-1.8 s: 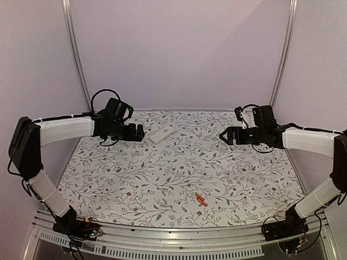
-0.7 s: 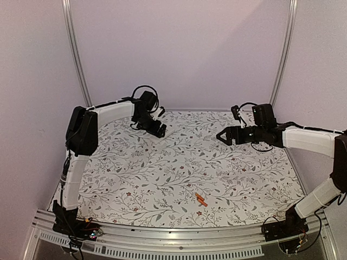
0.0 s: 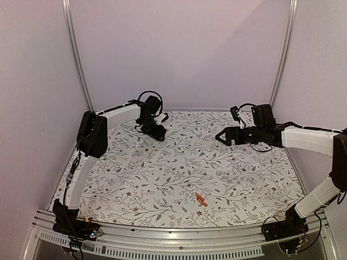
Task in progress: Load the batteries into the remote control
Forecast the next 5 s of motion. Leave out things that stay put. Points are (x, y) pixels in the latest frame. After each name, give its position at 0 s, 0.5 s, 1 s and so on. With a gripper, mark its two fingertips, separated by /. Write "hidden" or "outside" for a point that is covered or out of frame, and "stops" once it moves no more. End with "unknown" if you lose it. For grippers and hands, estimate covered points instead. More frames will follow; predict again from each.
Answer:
white remote control: (162, 134) (169, 138) (177, 141) (188, 140) (193, 138) (194, 138) (194, 138) (191, 137) (191, 134) (193, 132) (194, 131)
small white battery cover: (155, 139) hidden hidden hidden hidden hidden hidden hidden (181, 142) (183, 141) (185, 139)
robot's left gripper: (154, 136)/(164, 141) (153, 146)/(161, 150) (165, 145)/(173, 151) (178, 143)/(186, 151) (182, 142)/(190, 151) (184, 142)/(192, 151) (184, 141)/(192, 150) (182, 140)/(190, 150) (167, 138)/(181, 143) (178, 142)/(185, 139) (182, 138)/(186, 136)
robot's right gripper: (216, 137)/(229, 136) (213, 139)/(225, 141) (210, 138)/(222, 142) (209, 137)/(219, 142) (208, 129)/(215, 137) (203, 129)/(209, 139) (196, 133)/(198, 137) (194, 134)/(194, 136) (194, 131)/(194, 133) (196, 129)/(197, 130) (199, 125)/(199, 126)

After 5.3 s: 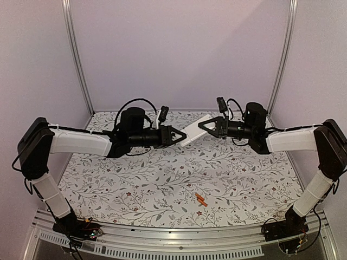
white remote control: (195, 130) (196, 130) (197, 131) (197, 130) (197, 129) (198, 131) (199, 132) (200, 131) (200, 130) (204, 130) (207, 133)
small white battery cover: (185, 139) (186, 139) (187, 139) (187, 139) (187, 139) (188, 140) (189, 140) (189, 139) (189, 137) (187, 133) (175, 146)
robot's left gripper: (182, 138)/(185, 136) (180, 140)/(185, 138) (178, 142)/(184, 140) (181, 139)/(185, 137) (181, 139)/(184, 138) (181, 140)/(185, 138) (182, 139)/(185, 138) (183, 140)/(185, 139) (186, 136)/(186, 135) (186, 127)/(186, 127) (178, 136)/(178, 136)
robot's right gripper: (199, 125)/(200, 126) (199, 125)/(200, 126) (201, 126)/(202, 126) (201, 125)/(202, 126) (201, 125)/(202, 126) (201, 126)/(202, 126) (202, 127)/(203, 128) (202, 127)/(203, 128) (203, 126)/(204, 127) (206, 127)/(207, 128) (210, 128)/(211, 129)

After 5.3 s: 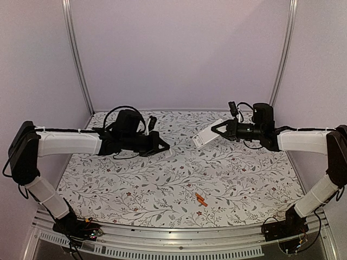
white remote control: (209, 134) (210, 140) (212, 146) (216, 155) (223, 160) (226, 161) (223, 162) (221, 164) (220, 164) (217, 158) (215, 154)
small white battery cover: (169, 153) (157, 170) (158, 177) stops
robot's left gripper: (169, 147)/(169, 147) (159, 168)/(160, 168) (158, 171)/(168, 168) (171, 154)/(181, 160) (196, 176)/(196, 186) (199, 189)/(198, 194) (200, 177)/(199, 186) (207, 167)/(207, 176) (208, 168)/(208, 178) (204, 155)/(207, 165) (207, 155)/(207, 160)
robot's right gripper: (213, 129)/(213, 130) (213, 135)/(214, 136) (216, 142)/(217, 142) (219, 150)/(220, 151) (225, 155)/(226, 156) (228, 156)/(229, 157) (226, 157)/(227, 158) (221, 159)/(222, 160) (221, 159)/(222, 160) (219, 153)/(219, 153) (217, 148)/(217, 147)

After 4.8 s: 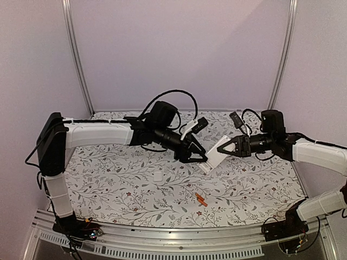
white remote control: (215, 155) (214, 151) (212, 142) (213, 132) (222, 141) (232, 152) (234, 154) (234, 154) (234, 154) (232, 156) (228, 160)
orange battery: (200, 197) (200, 197) (200, 197) (200, 197) (200, 197) (200, 197) (200, 197) (200, 196) (200, 195) (192, 196) (171, 197)
robot's left gripper: (205, 153)/(207, 160) (207, 156)/(208, 157) (205, 146)/(205, 147) (203, 135)/(204, 139) (184, 131)/(190, 150) (200, 177)/(197, 194) (198, 193)/(195, 199) (200, 192)/(196, 198) (200, 194)/(198, 199) (193, 190)/(192, 192) (169, 196)/(169, 198)
robot's right gripper: (218, 149)/(218, 149) (216, 147)/(216, 146) (214, 132)/(213, 131) (209, 124)/(208, 124) (224, 131)/(225, 131) (231, 145)/(232, 145) (232, 146)/(233, 146) (233, 146)/(234, 146) (233, 146)/(234, 146) (232, 146)/(233, 147) (225, 152)/(226, 152)

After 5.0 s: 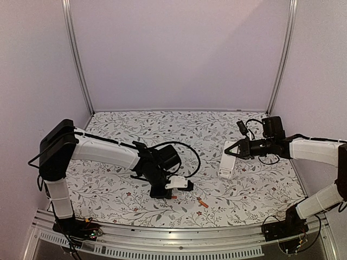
white remote control: (228, 160) (225, 159) (220, 162) (212, 163) (206, 162) (204, 162) (203, 162) stops
orange battery: (171, 197) (171, 196) (178, 189) (191, 180) (205, 174) (206, 175) (205, 174) (205, 175) (203, 175) stops
robot's left gripper: (169, 196)/(169, 198) (171, 193)/(171, 199) (175, 195)/(175, 196) (199, 173)/(199, 175) (208, 174)/(208, 176) (209, 176)/(209, 178) (209, 175)/(209, 177) (208, 175)/(208, 177) (206, 173)/(206, 179) (204, 170)/(204, 183) (195, 142)/(203, 168)
robot's right gripper: (226, 151)/(227, 152) (222, 151)/(223, 151) (219, 153)/(220, 154) (207, 156)/(208, 157) (201, 153)/(202, 154) (201, 153)/(202, 154) (200, 154)/(200, 155) stops

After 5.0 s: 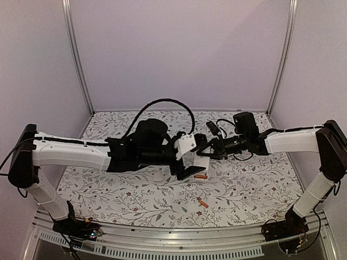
white remote control: (202, 161) (200, 156) (199, 154) (199, 154) (199, 154) (199, 154) (199, 154) (199, 154) (198, 153) (199, 151) (199, 149)
orange battery: (201, 177) (199, 172) (198, 169) (197, 168) (197, 168) (197, 168) (197, 168) (197, 168) (196, 167) (197, 166) (197, 164)
robot's left gripper: (197, 144)/(204, 168) (176, 146)/(190, 156) (186, 162)/(198, 165) (193, 163)/(205, 166) (196, 165)/(206, 167) (196, 165)/(206, 167) (196, 165)/(206, 168) (197, 166)/(205, 168) (197, 165)/(203, 166) (197, 163)/(203, 164) (200, 165)/(203, 166)
robot's right gripper: (198, 154)/(198, 155) (196, 148)/(197, 149) (196, 145)/(196, 146) (195, 145)/(196, 146) (195, 146)/(196, 147) (195, 146)/(196, 147) (195, 146)/(196, 147) (195, 146)/(196, 147) (195, 145)/(196, 146) (195, 142)/(196, 143) (196, 139)/(196, 140)

